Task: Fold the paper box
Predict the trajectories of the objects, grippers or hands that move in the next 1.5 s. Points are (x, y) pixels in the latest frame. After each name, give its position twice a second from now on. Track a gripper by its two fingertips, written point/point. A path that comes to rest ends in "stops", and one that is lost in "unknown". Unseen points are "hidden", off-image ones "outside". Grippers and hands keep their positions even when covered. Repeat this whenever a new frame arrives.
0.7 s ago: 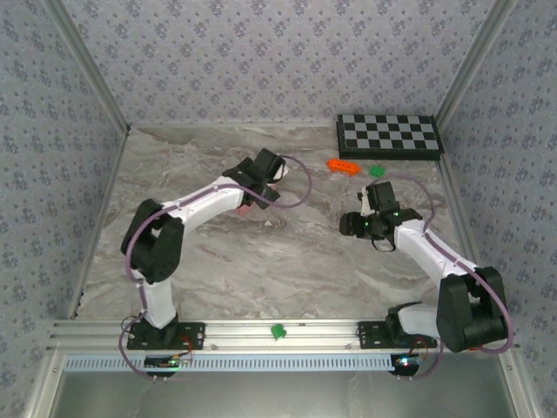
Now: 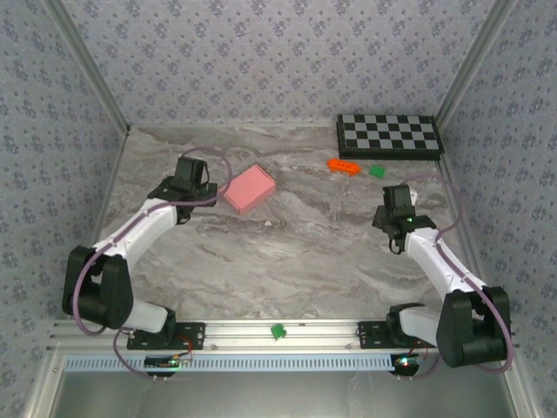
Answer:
robot's left gripper: (175, 188)/(206, 190) (155, 211)/(186, 208) (157, 210)/(188, 207) (157, 202)/(186, 200)
robot's right gripper: (383, 217)/(400, 223) (395, 212)/(413, 219) (386, 201)/(404, 205) (378, 196)/(396, 198)

